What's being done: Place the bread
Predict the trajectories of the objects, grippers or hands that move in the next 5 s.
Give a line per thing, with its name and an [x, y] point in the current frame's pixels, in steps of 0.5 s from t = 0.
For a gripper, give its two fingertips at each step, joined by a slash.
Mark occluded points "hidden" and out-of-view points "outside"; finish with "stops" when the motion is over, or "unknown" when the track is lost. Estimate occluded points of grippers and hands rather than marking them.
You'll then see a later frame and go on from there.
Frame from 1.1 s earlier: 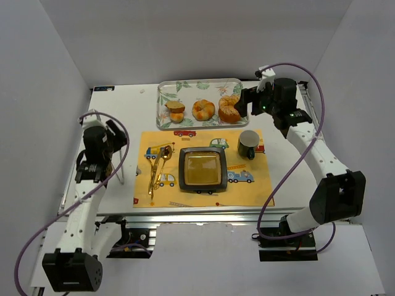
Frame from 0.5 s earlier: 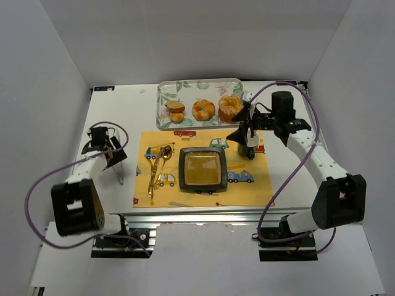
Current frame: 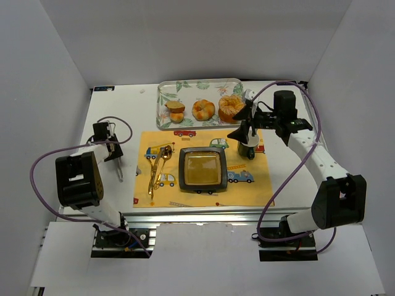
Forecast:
bread slice: [175, 107] [175, 107] [175, 107] [175, 107] [175, 107] [175, 107] [175, 107] [175, 107] [174, 104] [179, 105] [201, 146]
metal tongs: [117, 153] [130, 144] [157, 121] [160, 114] [162, 116] [162, 116] [163, 118] [164, 119] [164, 119] [166, 125] [178, 168]
robot's left gripper: [113, 157]/[119, 155] [129, 144]/[131, 143] [161, 123]/[163, 120] [162, 119]/[166, 113] [163, 121]/[166, 115] [164, 121]/[167, 115] [164, 124]/[167, 117] [165, 125]/[168, 118] [167, 121]/[168, 119] [167, 118]/[168, 116] [180, 173]/[182, 171]
robot's right gripper: [227, 135]/[232, 118] [233, 132]/[239, 116] [233, 131]/[239, 115] [234, 132]/[241, 116] [235, 132]/[242, 116] [237, 132]/[243, 116] [238, 132]/[244, 117] stops

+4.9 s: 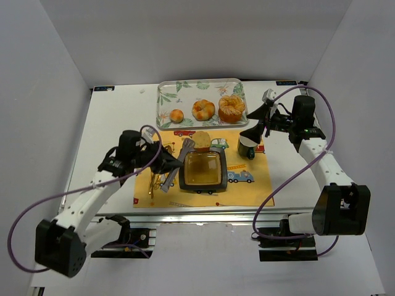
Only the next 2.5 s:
bread slice: [201, 141] [201, 167] [205, 171] stops
metal tongs: [178, 164] [179, 184] [174, 180] [142, 157] [124, 157] [115, 160]
robot's left gripper: [181, 166]/[183, 164] [182, 187]/[184, 185] [179, 188]/[185, 184] [156, 158]/[157, 157] [119, 164]/[125, 162] [102, 164]/[120, 157]

